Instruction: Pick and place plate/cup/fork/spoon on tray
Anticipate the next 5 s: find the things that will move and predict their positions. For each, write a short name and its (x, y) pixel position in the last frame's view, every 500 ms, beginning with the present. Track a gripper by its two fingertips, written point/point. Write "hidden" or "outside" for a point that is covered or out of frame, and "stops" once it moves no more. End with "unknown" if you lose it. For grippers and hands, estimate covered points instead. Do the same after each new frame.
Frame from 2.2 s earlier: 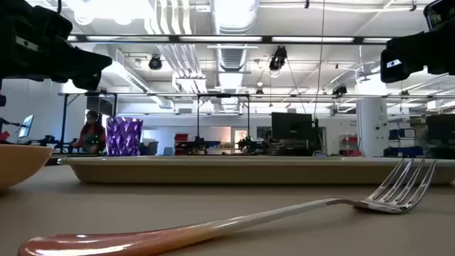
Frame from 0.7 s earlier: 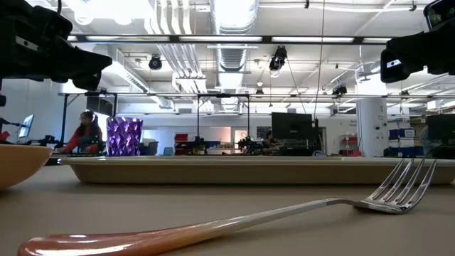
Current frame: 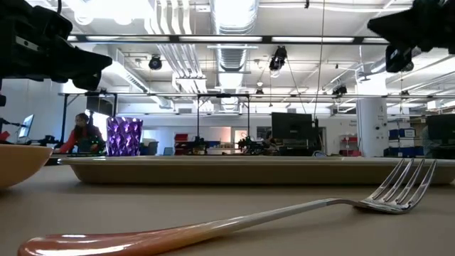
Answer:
robot's left gripper: (109, 65)/(109, 65) (110, 52)/(110, 52) outside outside (128, 32)/(129, 23) (130, 57)/(133, 54) (143, 52)/(147, 48) (146, 35)/(151, 29) (147, 38)/(152, 32) (124, 73)/(126, 72) (131, 103)/(134, 103)
robot's right gripper: (364, 29)/(364, 30) (355, 13)/(354, 14) (334, 3)/(334, 4) outside outside outside outside outside stops

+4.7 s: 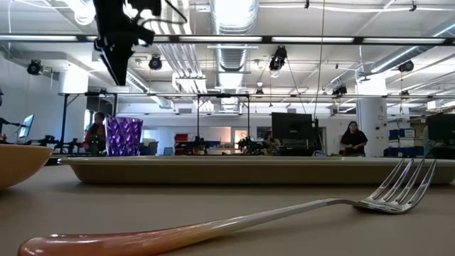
purple textured cup: (124, 140) (124, 140) (124, 140) (127, 133) (144, 100) (165, 103) (192, 115) (202, 113) (188, 113) (174, 127) (183, 131)
robot's left gripper: (122, 85)/(124, 85) (128, 112)/(131, 112) (128, 126)/(130, 125) (126, 132)/(126, 132) (141, 93)/(141, 93) (170, 85)/(170, 85) (185, 108)/(185, 108) (242, 98)/(242, 98) (186, 96)/(186, 96) (164, 120)/(164, 120) (185, 118)/(185, 118)

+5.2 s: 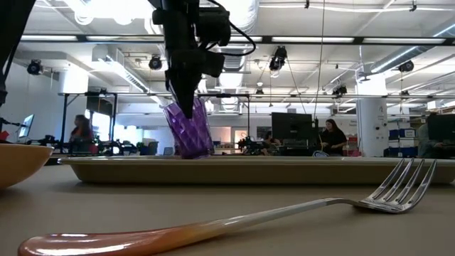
purple textured cup: (190, 130) (180, 135) (175, 139) (178, 138) stops
orange plate: (18, 165) (18, 165) (18, 165) (18, 165) (18, 165) (18, 165) (18, 165) (21, 165) (25, 165) (28, 165) (95, 84)
robot's left gripper: (191, 116)/(191, 116) (174, 122)/(174, 122) (182, 120)/(182, 119) (179, 96)/(179, 94) (151, 37)/(155, 30) (55, 49)/(55, 39) outside outside outside outside (29, 113)/(29, 113)

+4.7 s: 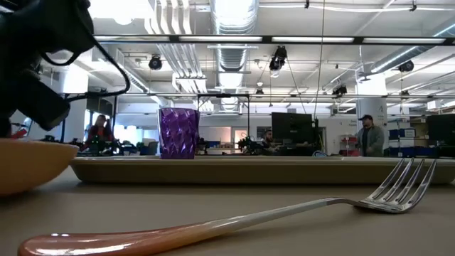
orange plate: (30, 165) (139, 30) (264, 68) (273, 87) (281, 105) (286, 120) (277, 124) (272, 126) (274, 130) (278, 136) (282, 141)
robot's left gripper: outside (107, 71)/(107, 71) (191, 75)/(191, 75) (232, 87)/(232, 87) (234, 113)/(234, 113) (228, 114)/(228, 114) (224, 116)/(224, 116) (225, 116)/(225, 116) (222, 119)/(225, 116) (241, 66)/(246, 60) outside
robot's right gripper: outside outside outside outside outside outside outside outside outside outside (347, 61)/(347, 61)

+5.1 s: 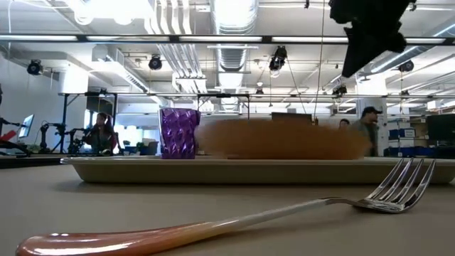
purple textured cup: (179, 138) (179, 138) (179, 138) (178, 138) (164, 138) (164, 138) (164, 138) (160, 138) stops
orange plate: (282, 142) (282, 152) (284, 153) (286, 154) (262, 149) (263, 152) (264, 154) (250, 156) (232, 158) (225, 158) (225, 158)
beige tray: (263, 170) (263, 170) (263, 170) (261, 170) (236, 170) (236, 170) (236, 170) (229, 170) (224, 170) stops
robot's right gripper: (341, 75)/(341, 75) (335, 133)/(335, 133) (325, 152)/(325, 152) (323, 172)/(323, 172) (305, 167)/(306, 168) (325, 150)/(325, 150) (326, 134)/(327, 134) (317, 169)/(317, 169) (281, 146)/(281, 146) (311, 154)/(311, 154) (297, 165)/(298, 165)

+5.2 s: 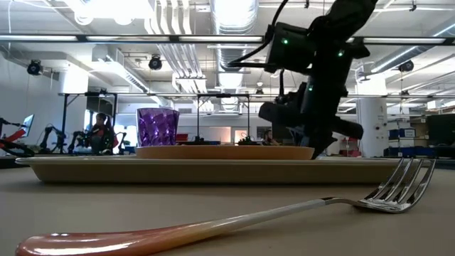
purple textured cup: (157, 138) (148, 138) (148, 138) (148, 138) (148, 138) (148, 138) (149, 138) (156, 138) stops
orange plate: (225, 158) (202, 158) (197, 158) (188, 158) (185, 158) (181, 158) (180, 158) (191, 158) (196, 158) stops
beige tray: (224, 170) (207, 171) (206, 171) (206, 171) (207, 171) (207, 171) (209, 171) (220, 171) (225, 171) stops
robot's right gripper: (298, 174)/(298, 174) (273, 160)/(273, 160) (271, 157)/(272, 157) (262, 153)/(263, 153) (272, 157)/(272, 157) (256, 158)/(256, 158) (317, 174)/(317, 174) (323, 166)/(324, 166) (306, 103)/(306, 103) (334, 108)/(340, 109) (355, 137)/(367, 134)

